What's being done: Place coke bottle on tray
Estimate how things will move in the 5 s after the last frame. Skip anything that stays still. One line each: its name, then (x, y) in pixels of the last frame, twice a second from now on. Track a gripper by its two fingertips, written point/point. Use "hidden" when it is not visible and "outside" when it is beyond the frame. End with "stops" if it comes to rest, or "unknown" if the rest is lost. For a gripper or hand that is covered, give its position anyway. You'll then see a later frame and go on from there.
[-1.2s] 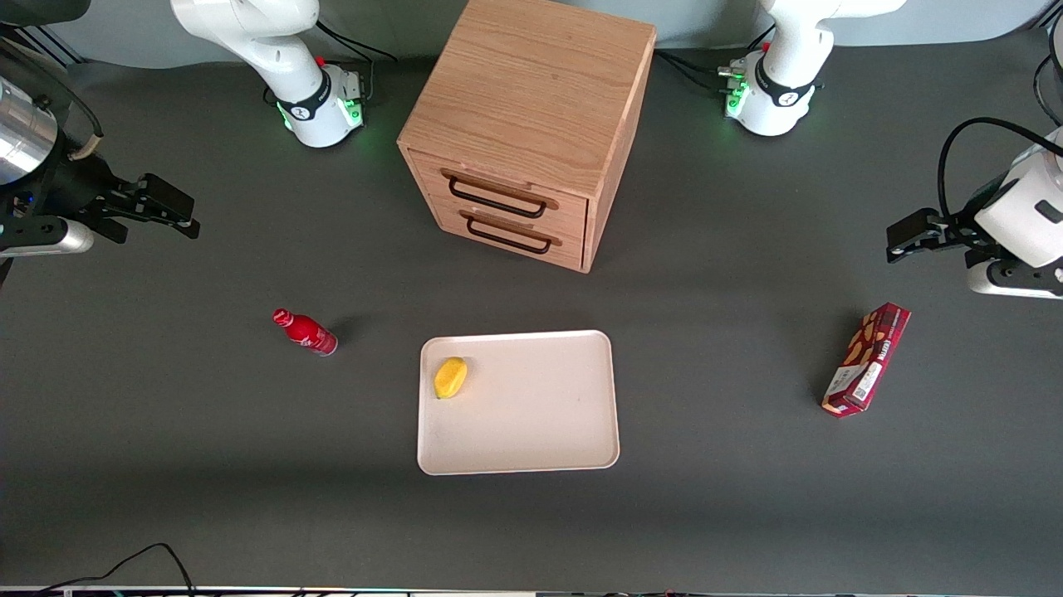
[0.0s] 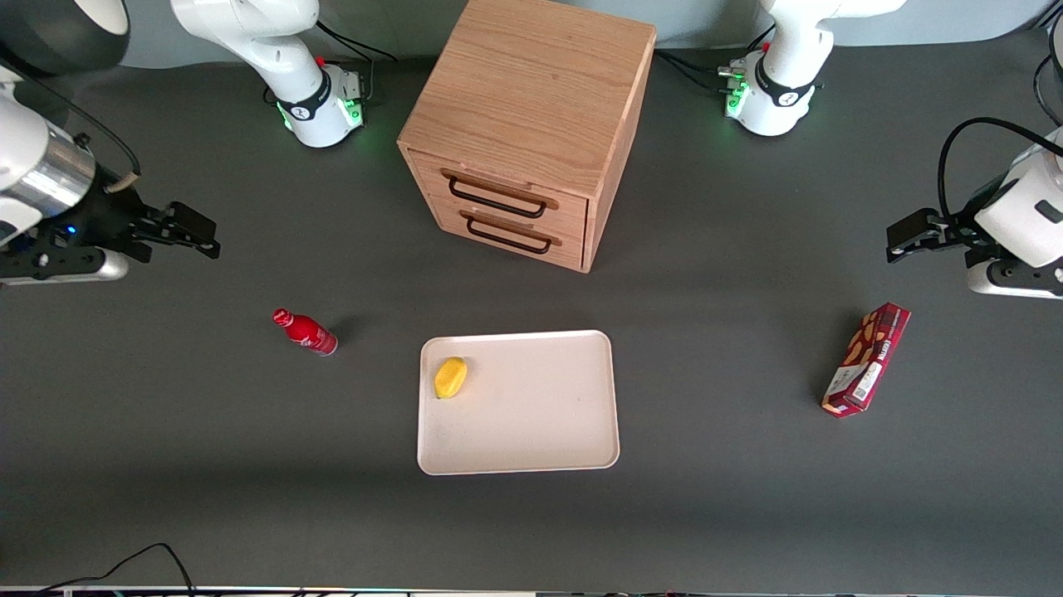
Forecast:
red coke bottle: (307, 333) (307, 333) (307, 333) (307, 333) (307, 333) (307, 333) (306, 333) (261, 309) (216, 285) (259, 286) (332, 295)
gripper: (155, 258)/(218, 254) (202, 291)/(257, 290) (234, 314)/(285, 311) (250, 322)/(298, 318) (259, 323)/(304, 319) (279, 323)/(296, 321) (279, 323)/(294, 322) (246, 313)/(264, 311) (179, 274)/(200, 272) (121, 223)/(145, 222) (279, 267)/(300, 267)

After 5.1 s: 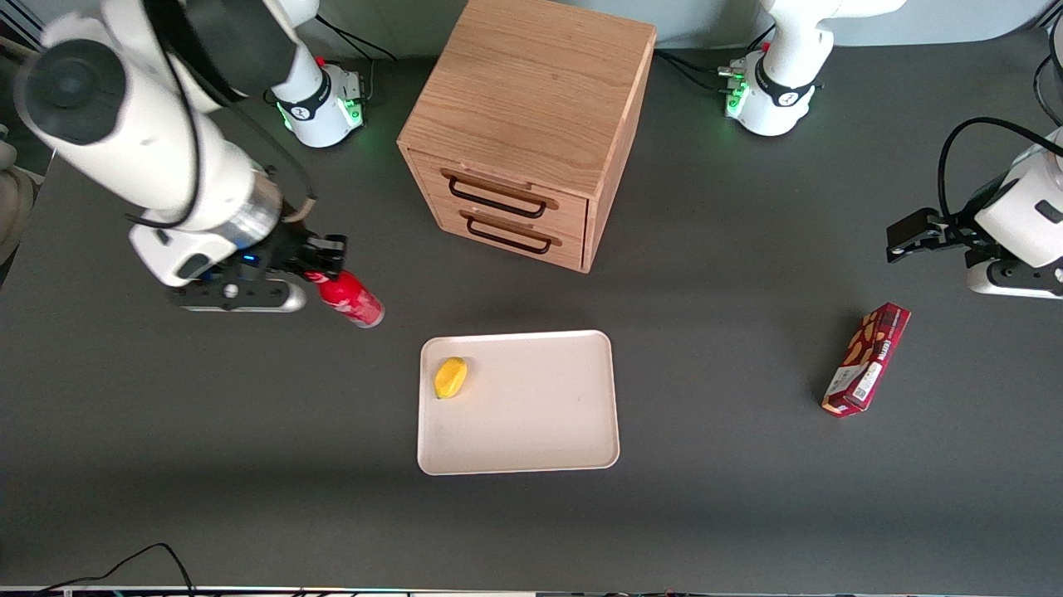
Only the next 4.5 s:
red coke bottle: (347, 297) (395, 345) (426, 394) (438, 429) (447, 439) (448, 444) stops
gripper: (313, 275)/(334, 275) (374, 317)/(394, 316) (402, 381)/(421, 381) (418, 415)/(436, 415) (427, 423)/(444, 423) (423, 423)/(454, 424) (405, 425)/(458, 427) (363, 404)/(420, 410) (232, 345)/(295, 349) (64, 249)/(131, 252)

